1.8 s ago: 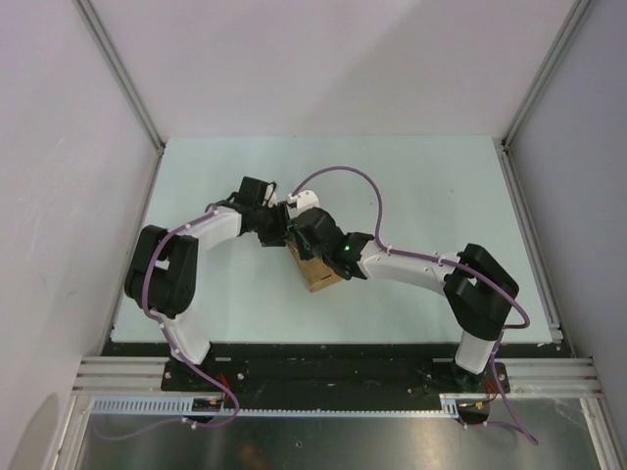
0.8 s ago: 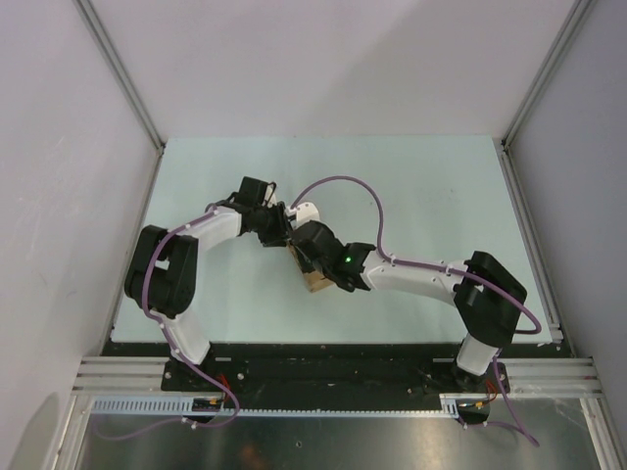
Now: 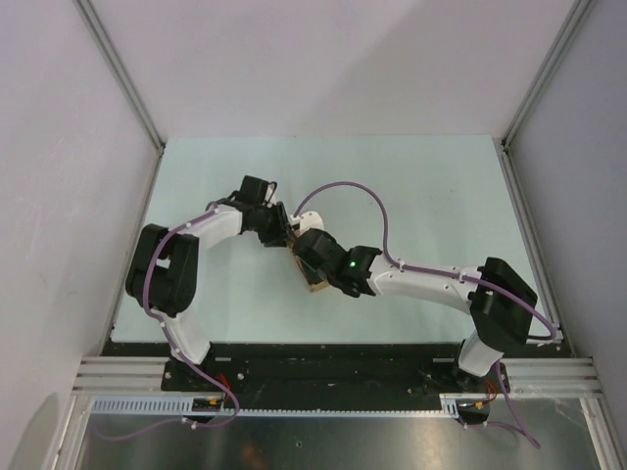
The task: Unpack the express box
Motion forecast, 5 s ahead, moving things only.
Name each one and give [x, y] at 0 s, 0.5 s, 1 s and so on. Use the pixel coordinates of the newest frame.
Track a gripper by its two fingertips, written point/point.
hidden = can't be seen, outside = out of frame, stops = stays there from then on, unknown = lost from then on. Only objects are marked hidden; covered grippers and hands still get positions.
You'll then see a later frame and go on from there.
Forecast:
brown cardboard box: [312, 256] [312, 256] [312, 256] [312, 256] [310, 257] [309, 258] [298, 262] [295, 262] [296, 262] [298, 263] [297, 257]
yellow utility knife: hidden hidden hidden hidden hidden hidden [321, 275] [323, 269] [326, 223] hidden [322, 219]
robot's left gripper: [288, 245]/[296, 241] [288, 245]/[296, 241] [288, 244]/[296, 241] [288, 244]/[296, 241] [271, 234]/[292, 229] [268, 230]/[290, 225] [275, 253]/[295, 247] [278, 235]/[298, 229] [285, 242]/[288, 242] [307, 288]/[310, 290] [285, 282]/[288, 282]
robot's right gripper: [307, 268]/[309, 267] [306, 273]/[308, 272] [315, 277]/[317, 276] [324, 289]/[326, 288] [332, 271]/[334, 270] [343, 254]/[345, 254] [324, 269]/[326, 268] [311, 275]/[313, 274] [328, 213]/[330, 212] [295, 212]/[297, 212] [311, 223]/[313, 222]

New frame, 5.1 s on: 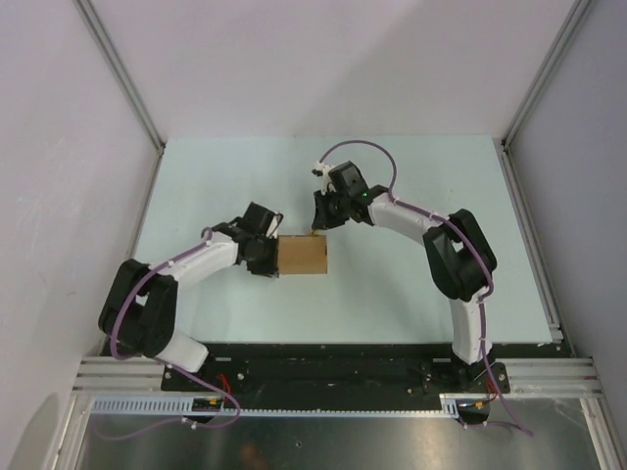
brown cardboard box: [297, 255] [298, 254] [295, 254] [294, 253] [292, 251] [288, 250] [279, 250] [279, 250] [285, 250] [294, 245] [294, 245]
yellow utility knife: [322, 219] [325, 236] [327, 238] [330, 240] [329, 241] [319, 245] [303, 251] [307, 250] [309, 237] [316, 220] [326, 216]
robot's left gripper: [273, 275]/[277, 275] [274, 251]/[277, 250] [275, 244]/[281, 242] [277, 247]/[278, 247] [272, 248]/[273, 247] [271, 248]/[271, 248] [267, 266]/[268, 266] [259, 265]/[263, 263] [271, 287]/[275, 284] [291, 273]/[295, 271] [255, 244]/[281, 239]
robot's right gripper: [315, 227]/[317, 227] [318, 248]/[320, 247] [321, 238]/[323, 237] [325, 240]/[327, 240] [325, 240]/[327, 239] [315, 245]/[317, 245] [295, 250]/[297, 250] [302, 250]/[304, 249] [303, 236]/[305, 236] [307, 223]/[309, 222] [320, 213]/[322, 212]

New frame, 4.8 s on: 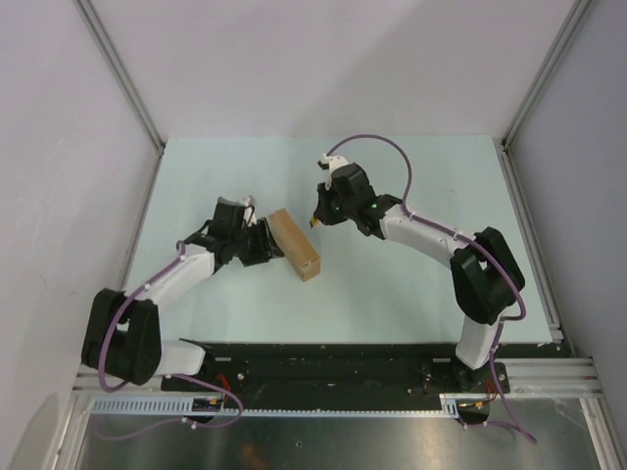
brown cardboard box: [294, 245] [294, 245] [294, 245] [296, 243] [303, 244] [306, 243] stops
yellow utility knife: [324, 213] [329, 220] hidden hidden hidden [353, 242] [364, 235] [365, 227] [366, 219] stops
robot's left gripper: [269, 258]/[283, 254] [253, 190]/[281, 189] [299, 207]/[317, 209] [306, 215]/[323, 217] [309, 224]/[326, 227] [307, 217]/[326, 226] [314, 221]/[329, 241] [317, 223]/[327, 244] [320, 225]/[326, 238] stops
robot's right gripper: [317, 214]/[319, 214] [316, 227]/[318, 226] [289, 271]/[290, 269] [306, 263]/[308, 262] [339, 249]/[341, 248] [344, 240]/[346, 240] [360, 231]/[362, 231] [357, 225]/[359, 225] [358, 215]/[360, 216] stops

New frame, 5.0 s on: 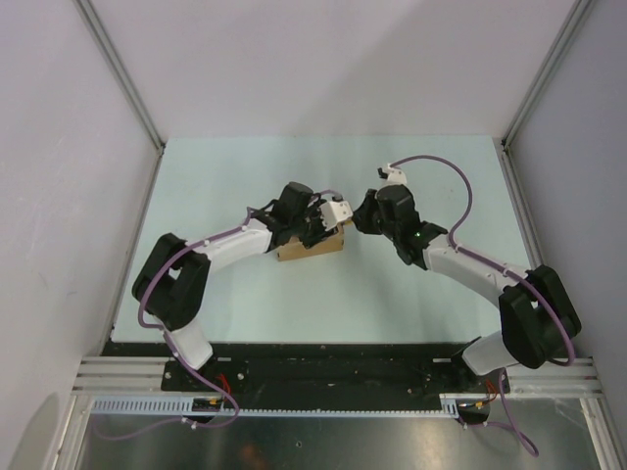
brown cardboard box: [309, 241] [308, 241] [307, 241] [306, 239] [306, 239] [306, 239] [306, 239] [306, 243] [305, 255] [308, 254] [310, 254]
yellow utility knife: [363, 218] [361, 221] [366, 229] [372, 232] [352, 248] [345, 251] [338, 254] [328, 266] [310, 279] stops
robot's left gripper: [320, 224]/[326, 238] [317, 223]/[324, 235] [315, 221]/[322, 233] [314, 208]/[330, 233] [273, 169]/[304, 184] [293, 196]/[315, 215] [308, 217]/[327, 238] [307, 228]/[321, 242] [302, 241]/[319, 247] [298, 246]/[322, 253] [306, 246]/[321, 251]
robot's right gripper: [354, 216]/[356, 216] [352, 221]/[354, 221] [359, 233]/[361, 234] [369, 230]/[371, 230] [342, 250]/[345, 250] [330, 253]/[332, 253] [332, 250]/[334, 249] [320, 264]/[322, 263] [296, 270]/[298, 268] stops

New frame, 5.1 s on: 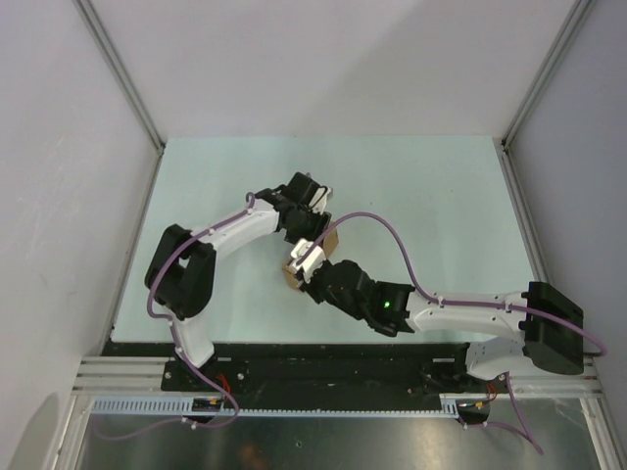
robot's right gripper: [297, 272]/[298, 270] [296, 275]/[298, 272] [297, 274]/[298, 272] [297, 273]/[298, 271] [296, 272]/[298, 270] [295, 272]/[296, 270] [297, 274]/[298, 272] [300, 278]/[300, 276] [304, 282]/[305, 280] [315, 277]/[316, 274] [294, 277]/[295, 274]

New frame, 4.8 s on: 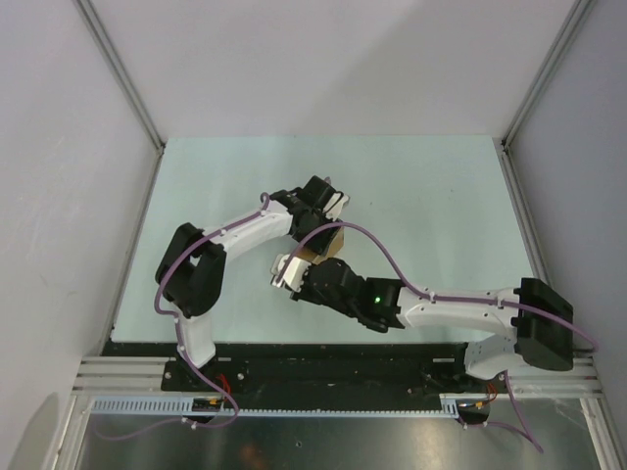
yellow utility knife: hidden hidden hidden hidden hidden hidden [397, 258] [406, 260] [416, 268] [415, 282] [415, 283]
robot's left gripper: [312, 247]/[325, 255] [312, 247]/[325, 255] [312, 247]/[325, 255] [313, 247]/[325, 255] [313, 247]/[325, 255] [313, 247]/[325, 255] [320, 235]/[339, 249] [300, 207]/[328, 221] [272, 195]/[305, 205] [269, 197]/[301, 206] [283, 210]/[309, 220]
robot's right gripper: [296, 276]/[297, 273] [294, 273]/[295, 271] [293, 273]/[294, 270] [294, 273]/[295, 271] [301, 276]/[302, 274] [320, 273]/[321, 271] [372, 259]/[374, 258] [401, 261]/[403, 261] [412, 261]/[430, 269] [418, 242]/[450, 254] [360, 255]/[388, 256]

